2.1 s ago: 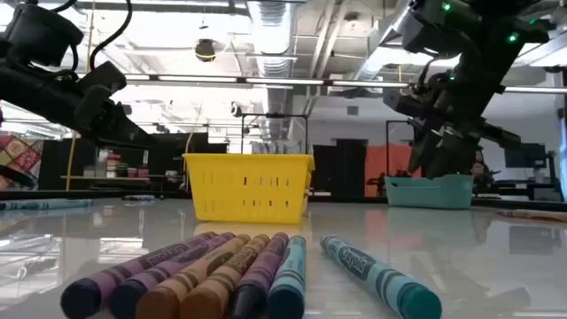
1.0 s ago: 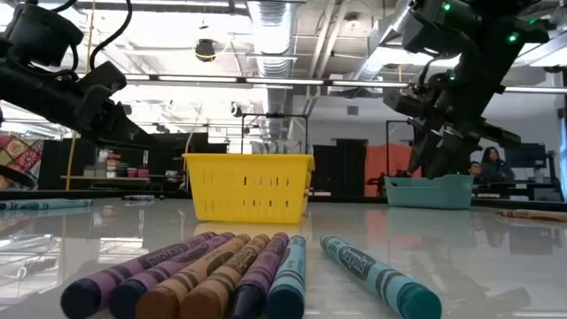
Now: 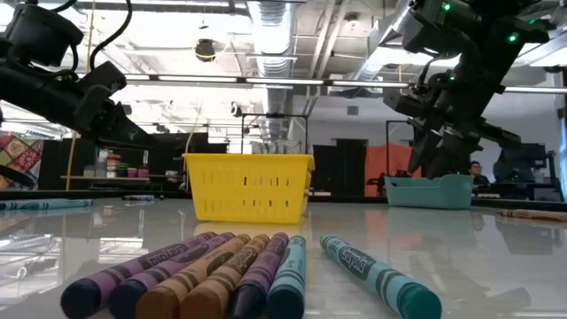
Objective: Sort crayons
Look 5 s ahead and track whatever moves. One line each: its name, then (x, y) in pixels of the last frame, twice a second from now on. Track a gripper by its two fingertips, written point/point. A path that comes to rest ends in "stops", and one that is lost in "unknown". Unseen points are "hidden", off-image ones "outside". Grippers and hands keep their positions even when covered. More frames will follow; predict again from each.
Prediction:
right gripper: (409, 173)/(428, 179) (411, 174)/(430, 181) (415, 179)/(436, 186) (390, 167)/(408, 175) (372, 157)/(390, 168) (371, 159)/(389, 169) (371, 159)/(388, 169) (370, 159)/(388, 169) (368, 153)/(384, 162) (384, 139)/(396, 146) (496, 184)/(512, 189)

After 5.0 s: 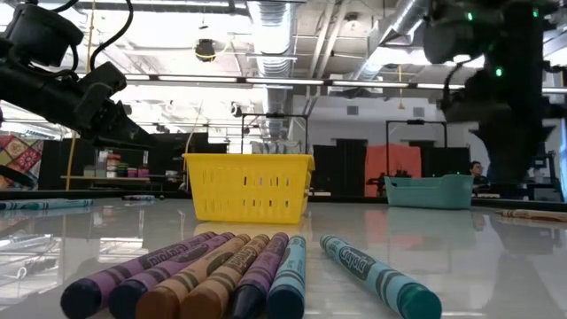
orange crayon: (533, 214) (533, 214) (532, 214) (505, 209) (433, 162) (423, 161) (426, 179) hidden hidden hidden hidden
right gripper: (496, 184)/(512, 189) (514, 206)/(526, 210) (512, 216)/(518, 217) (477, 206)/(482, 207) (416, 160)/(421, 161) (412, 160)/(415, 161) (418, 180)/(421, 181) (417, 174)/(426, 175) (432, 142)/(443, 145) (480, 143)/(494, 146) (540, 190)/(558, 192)

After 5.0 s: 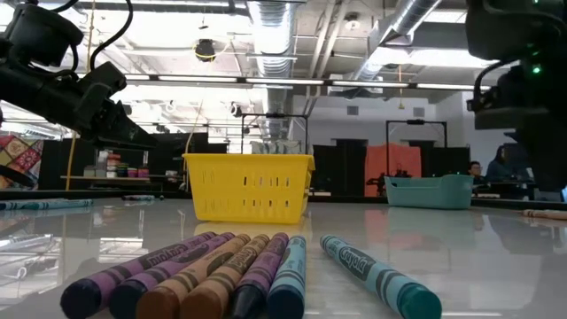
orange crayon: (551, 214) (549, 215) (536, 207) (516, 192) (445, 155) (432, 160) hidden hidden hidden hidden hidden
right gripper: (540, 190)/(558, 192) (550, 213)/(562, 215) (537, 210)/(545, 211) (513, 194)/(520, 196) (441, 156)/(446, 157) (425, 162)/(430, 163) (425, 179)/(431, 180) (441, 175)/(449, 175) (468, 156)/(481, 156) (506, 169)/(525, 168) (524, 190)/(543, 191)

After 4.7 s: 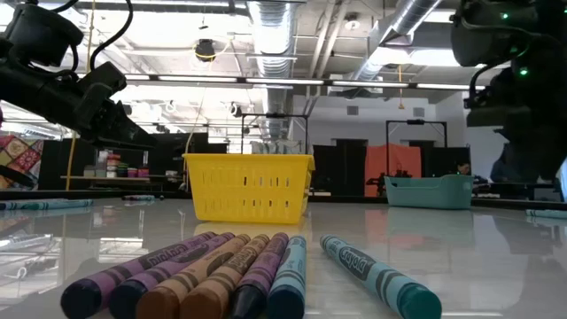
teal crayon: (551, 214) (551, 214) (551, 214) (551, 214) (551, 214) (551, 214) (505, 191) (418, 142) (320, 74) (288, 58) (257, 42)
left gripper: (159, 142)/(154, 147) (159, 142)/(154, 147) (159, 142)/(154, 147) (159, 142)/(154, 147) (159, 142)/(154, 147) (158, 142)/(154, 148) (161, 106)/(162, 117) (167, 54)/(175, 73) (180, 31)/(190, 52) (204, 21)/(217, 44) (229, 12)/(244, 36)
right gripper: (524, 183)/(546, 182) (524, 194)/(541, 197) (522, 196)/(534, 200) (529, 205)/(538, 209) (531, 213)/(537, 216) (529, 215)/(535, 217) (479, 187)/(484, 190) (391, 129)/(396, 133) (306, 53)/(310, 59) (278, 37)/(281, 42) (249, 20)/(252, 25)

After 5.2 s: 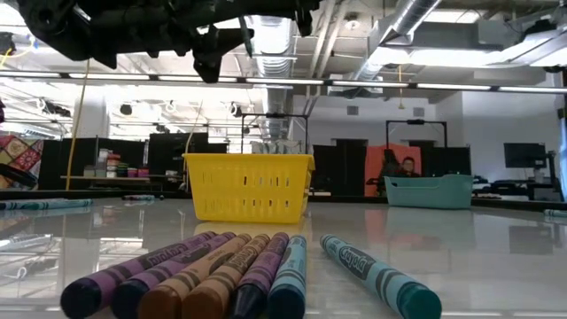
teal crayon: (245, 35) (245, 34) (244, 35) (209, 47) (181, 57) hidden hidden hidden hidden hidden (43, 175)
left gripper: (239, 8)/(254, 33) (243, 4)/(257, 24) (252, 17)/(256, 27) (212, 49)/(210, 57) (179, 75)/(173, 81) outside outside outside outside outside (48, 179)/(43, 177)
right gripper: (237, 13)/(240, 18) (236, 11)/(239, 15) (234, 7)/(237, 13) (258, 42)/(265, 51) (282, 71)/(292, 83) (302, 78)/(312, 88) (322, 86)/(332, 94) (339, 92)/(349, 98) (344, 93)/(352, 98) stops

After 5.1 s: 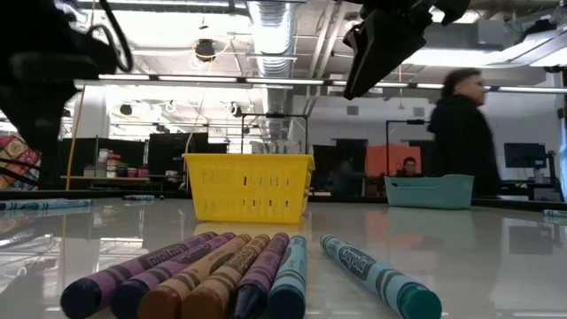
teal crayon: (43, 175) (56, 185) (66, 189) (71, 195) (74, 202) (77, 204) stops
left gripper: (48, 179)/(43, 177) (61, 188)/(54, 186) (70, 191)/(63, 191) (73, 198)/(62, 196) (76, 205)/(61, 201) (80, 204)/(65, 200) (84, 200)/(71, 197) (85, 199)/(74, 196) (83, 200)/(73, 197) stops

